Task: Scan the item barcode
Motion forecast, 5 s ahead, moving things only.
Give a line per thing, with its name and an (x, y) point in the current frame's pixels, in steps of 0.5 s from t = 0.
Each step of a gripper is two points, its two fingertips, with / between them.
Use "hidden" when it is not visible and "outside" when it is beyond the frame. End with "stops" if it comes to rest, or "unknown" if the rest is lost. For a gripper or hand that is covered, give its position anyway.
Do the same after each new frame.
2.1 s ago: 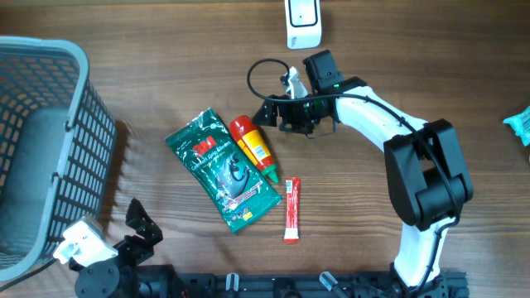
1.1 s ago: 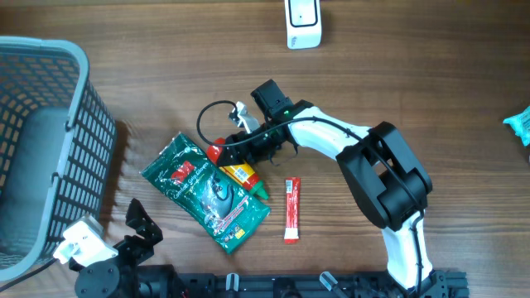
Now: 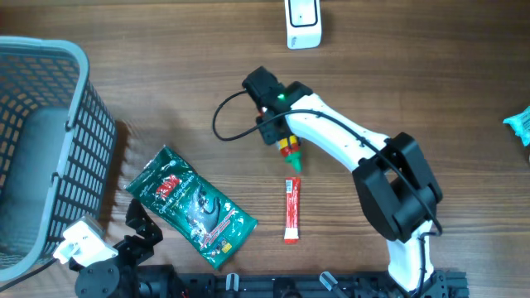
red and yellow sauce bottle with green cap: (283, 136) (291, 142) (293, 139) (290, 141) (286, 155) (286, 182) (289, 182) (297, 123) (312, 45) (320, 6) (341, 17)
robot's right gripper: (272, 131)/(289, 125) (268, 131)/(302, 121) (269, 123)/(303, 119) (270, 129)/(295, 126) (269, 145)/(288, 145) (271, 161)/(284, 159) (267, 180)/(279, 172) (287, 111)/(310, 100) (303, 32)/(329, 18) outside outside

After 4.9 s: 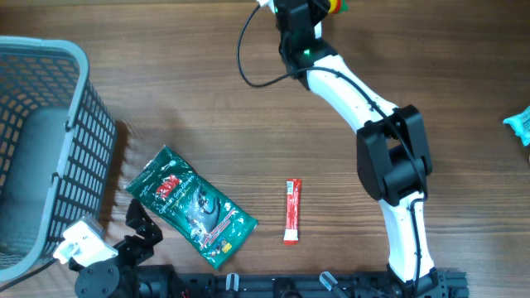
red and yellow sauce bottle with green cap: (315, 4) (448, 70) (514, 109) (493, 109) stops
red stick sachet: (291, 211) (291, 211) (291, 211) (291, 211) (291, 211) (291, 211) (291, 211) (285, 209) (281, 201) (277, 212) (288, 172)
robot's right gripper: (302, 1)/outside (470, 61)/(498, 54) outside outside (305, 107)/(343, 112) (279, 206)/(301, 204) (286, 220)/(307, 219) (285, 230)/(286, 230) (282, 196)/(282, 196) (282, 228)/(282, 228) (289, 175)/(289, 175)

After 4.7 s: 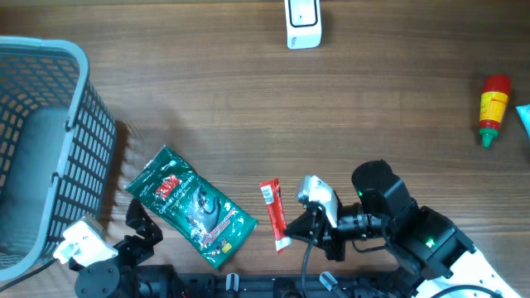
red and yellow sauce bottle with green cap: (493, 109) (493, 109) (493, 109) (493, 109) (493, 109) (493, 109) (487, 107) stops
green 3M gloves packet: (191, 207) (191, 207) (191, 207) (191, 207) (191, 207) (191, 207) (191, 207) (191, 207) (191, 207) (191, 207) (246, 169)
red stick sachet: (275, 215) (299, 135) (323, 54) (330, 19) (356, 8) (412, 7) hidden (504, 118) stops
robot's right gripper: (285, 231)/(285, 230) (291, 125)/(291, 125) (337, 63)/(337, 63) (329, 20)/(329, 20) (345, 8)/(345, 8) (527, 54)/(527, 54) (503, 110)/outside (317, 89)/(347, 93) (214, 215)/(241, 199) (226, 223)/(247, 213) (265, 217)/(265, 217)

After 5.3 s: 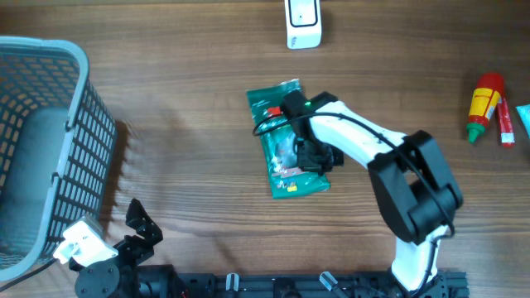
green 3M gloves packet: (287, 139) (289, 136) (276, 140) (263, 144) (251, 147) (249, 143) (255, 142) (249, 131) (258, 140) (281, 135) (297, 126)
robot's right gripper: (323, 170)/(325, 170) (258, 144)/(295, 137) (273, 156)/(295, 149) (267, 182)/(268, 182) (253, 163)/(252, 162) (246, 149)/(247, 150) (247, 137)/(248, 138) (248, 139)/(248, 139) (253, 139)/(254, 139) (272, 122)/(272, 123) (288, 118)/(288, 119)

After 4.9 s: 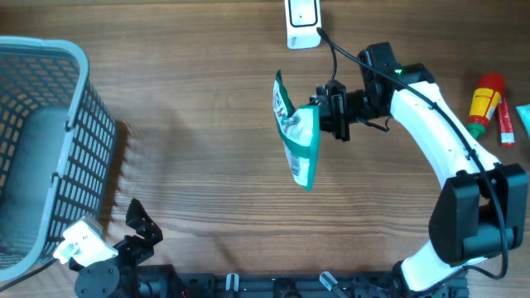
green 3M gloves packet: (296, 132) (299, 87) (302, 41) (332, 20) (466, 94) (517, 133) (515, 139) stops
robot's right gripper: (289, 120)/(289, 121) (329, 88)/(330, 89) (335, 8)/(335, 9) outside (525, 64)/(527, 64) (501, 50)/outside (445, 24)/(493, 35) (507, 249)/outside (482, 254)/outside (484, 250)/outside (436, 152)/(491, 150)

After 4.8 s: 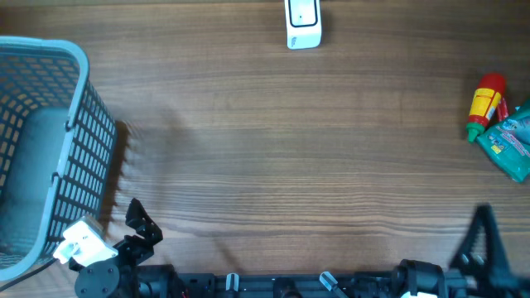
robot's left gripper: (95, 227)/(135, 201) (95, 227)/(135, 201) (95, 227)/(135, 201) (95, 226)/(135, 201) (127, 159)/(170, 154) (133, 158)/(178, 155) stops
robot's right gripper: (486, 198)/outside (397, 146)/(440, 140) (382, 152)/(419, 151) (382, 152)/(419, 151) (382, 152)/(419, 151) (382, 152)/(419, 151) (382, 152)/(419, 151) (379, 154)/(422, 149) stops

